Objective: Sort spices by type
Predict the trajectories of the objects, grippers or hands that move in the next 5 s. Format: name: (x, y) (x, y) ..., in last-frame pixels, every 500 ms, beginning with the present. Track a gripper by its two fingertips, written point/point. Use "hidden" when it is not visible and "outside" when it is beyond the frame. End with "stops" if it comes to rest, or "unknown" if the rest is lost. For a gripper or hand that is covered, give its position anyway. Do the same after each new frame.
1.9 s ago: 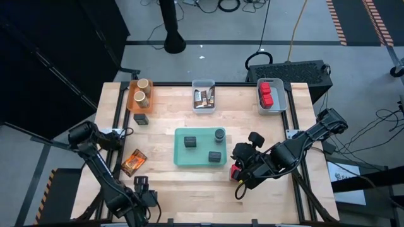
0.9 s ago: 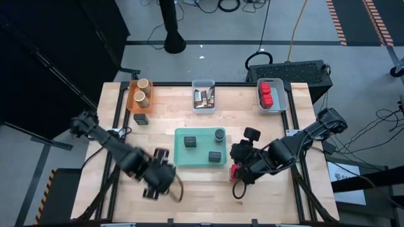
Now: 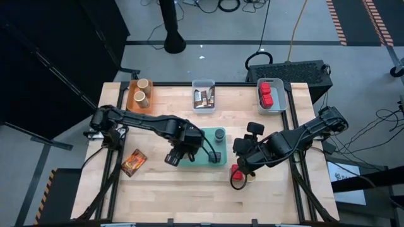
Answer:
robot's left gripper: (186, 145)/(181, 154) (190, 146)/(185, 154) (188, 145)/(183, 152) (184, 145)/(180, 152) (188, 144)/(183, 153) (189, 141)/(185, 151) (189, 143)/(185, 152) (189, 143)/(184, 153) (192, 129)/(188, 142) (178, 128)/(177, 144) (171, 131)/(175, 146)
robot's right gripper: (238, 147)/(239, 142) (250, 148)/(251, 143) (252, 148)/(253, 143) (248, 153)/(249, 149) (248, 153)/(249, 149) (248, 153)/(250, 149) (248, 153)/(250, 148) (248, 153)/(250, 148) (246, 147)/(248, 142) (238, 162)/(239, 158) (241, 175)/(241, 175)

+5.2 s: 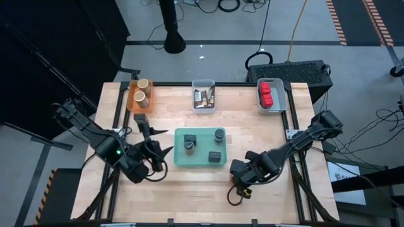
red spice tin: (235, 173) (235, 173) (235, 174) hidden hidden hidden (235, 182) hidden hidden hidden hidden
robot's right gripper: (241, 178)/(241, 178) (248, 172)/(248, 172) (247, 163)/(247, 163) (239, 160)/(239, 160) (244, 174)/(244, 174) (247, 165)/(247, 164) (240, 177)/(237, 168) (242, 188)/(233, 173) (239, 185)/(234, 177) (237, 181)/(233, 173) (243, 139)/(242, 130)

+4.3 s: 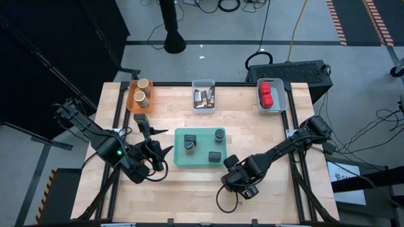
red spice tin: hidden hidden (263, 84) (265, 83) (269, 83) (273, 82) (275, 83) (276, 84) (275, 84) (275, 90) (275, 94)
robot's right gripper: (238, 184)/(233, 177) (244, 162)/(240, 153) (254, 99)/(261, 93) (271, 80)/(279, 77) (269, 83)/(277, 81) (269, 80)/(276, 79) (272, 80)/(280, 78) (272, 82)/(280, 80) (270, 81)/(278, 80) (275, 85)/(283, 83) (271, 93)/(279, 92)

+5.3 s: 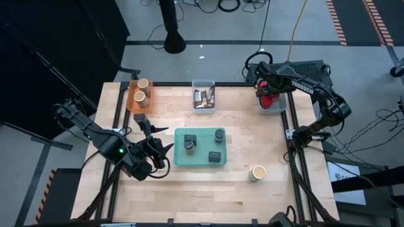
robot's right gripper: (270, 93)/(277, 92) (268, 93)/(278, 91) (270, 87)/(279, 85) (280, 96)/(280, 96) (277, 95)/(277, 95) stops

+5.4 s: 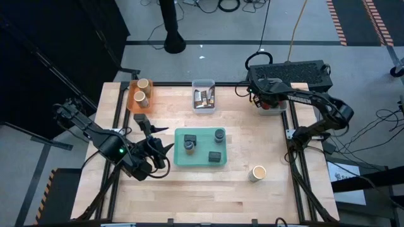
orange spice packet: hidden (134, 163) (134, 163) (134, 163) (134, 163) (133, 164) (133, 166) (134, 167) (149, 154) (174, 131) (195, 107)
robot's left gripper: (169, 128)/(174, 143) (171, 126)/(176, 142) (174, 139)/(178, 155) (152, 167)/(155, 181) (138, 159)/(147, 169) (137, 159)/(145, 167) (138, 160)/(141, 163) (138, 160)/(139, 162) (145, 158)/(146, 160) (170, 137)/(170, 139) (198, 105)/(198, 107)
robot's right gripper: (273, 93)/(273, 93) (256, 93)/(256, 93) (235, 124)/(235, 124) (230, 133)/(230, 133) (228, 131)/(228, 131) (228, 131)/(228, 131) (228, 131)/(228, 131) (228, 131)/(228, 131) (228, 131)/(228, 131) (228, 131)/(228, 131) (235, 123)/(235, 123)

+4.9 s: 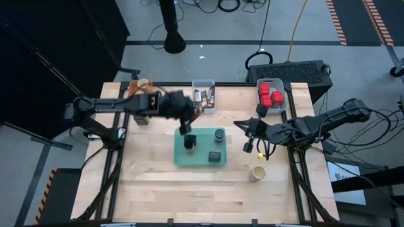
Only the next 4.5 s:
orange spice packet: (194, 113) (202, 93) (201, 94) (201, 96) stops
robot's left gripper: (196, 113)/(196, 115) (202, 90)/(203, 91) (201, 88)/(202, 89) (199, 87)/(201, 88) (198, 86)/(203, 89) (187, 107)/(190, 114) (173, 135)/(175, 144) (170, 140)/(172, 149) stops
robot's right gripper: (234, 123)/(234, 123) (235, 123)/(235, 123) (235, 123)/(235, 123) (235, 123)/(235, 123) (236, 123)/(236, 123) (237, 123)/(237, 123) (235, 131)/(235, 131) (236, 143)/(236, 143) (259, 164)/(259, 164) (260, 171)/(261, 166)

